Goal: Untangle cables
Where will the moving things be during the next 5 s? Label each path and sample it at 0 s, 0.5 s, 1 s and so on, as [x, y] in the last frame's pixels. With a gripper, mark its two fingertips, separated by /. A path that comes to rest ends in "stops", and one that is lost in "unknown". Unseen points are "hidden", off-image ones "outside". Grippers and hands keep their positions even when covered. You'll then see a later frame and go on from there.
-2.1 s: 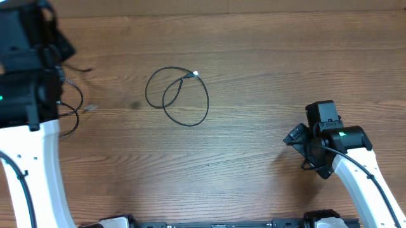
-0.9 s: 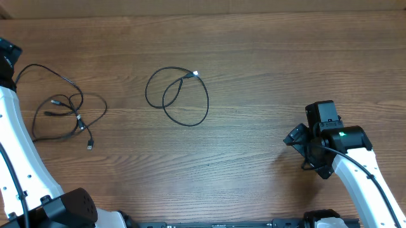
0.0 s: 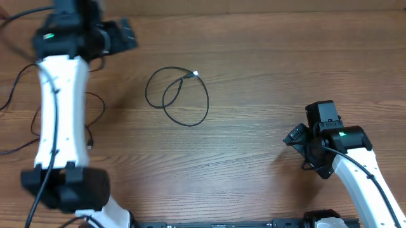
black USB cable with silver plug: [178, 95] [178, 95] [178, 95] [178, 95] [178, 95] [181, 95] [181, 97] [177, 96] [157, 96] [143, 103] [142, 110]
robot's left gripper: [105, 47]/[137, 37] [155, 74]/[182, 73] [156, 84]/[181, 84] [158, 89]/[183, 92] [162, 96]/[179, 98] [169, 102]/[174, 103] [171, 106]/[171, 106] [167, 100]/[167, 100] [97, 73]/[97, 73] [10, 91]/[12, 89] [50, 81]/[66, 66]

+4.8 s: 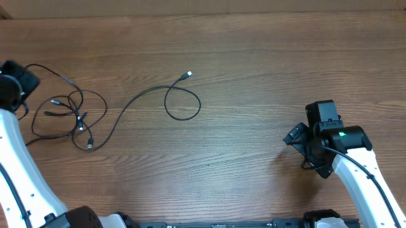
black USB cable with silver plug: [142, 110] [142, 110] [142, 110] [142, 110] [142, 110] [143, 111] [132, 110] [112, 107] [73, 117] [67, 126] [70, 133]
robot's left gripper: [20, 90]/[32, 77] [111, 68]/[135, 58] [164, 74]/[190, 80] [167, 63]/[191, 73] [169, 76]/[190, 84] [175, 85]/[182, 88] [176, 94]/[176, 94] [122, 81]/[122, 81] [33, 102]/[33, 102] [13, 120]/[37, 91] [58, 90]/[85, 68]

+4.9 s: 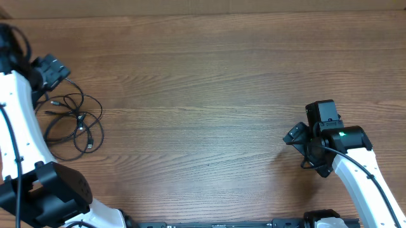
robot's left gripper: [43, 99]/[69, 74] [119, 80]/[150, 74] [117, 113]/[152, 111] [113, 124]/[149, 122] [106, 133]/[143, 129] [107, 141]/[142, 134] stops
robot's right gripper: [292, 142]/[318, 164] [260, 110]/[286, 117] [270, 144]/[300, 150] [274, 148]/[304, 156] [286, 145]/[318, 148] [287, 144]/[319, 147] [287, 144]/[319, 147] [290, 145]/[322, 148] [301, 135]/[335, 136] [300, 128]/[334, 128] [306, 123]/[339, 126]

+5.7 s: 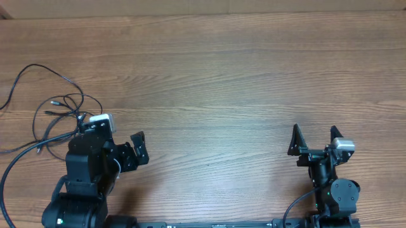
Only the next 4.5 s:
robot's left gripper: [107, 142]/[142, 134] [107, 142]/[142, 134] [107, 142]/[142, 134] [108, 144]/[142, 138] [114, 138]/[146, 135] [110, 124]/[148, 128] [120, 131]/[154, 137] stops

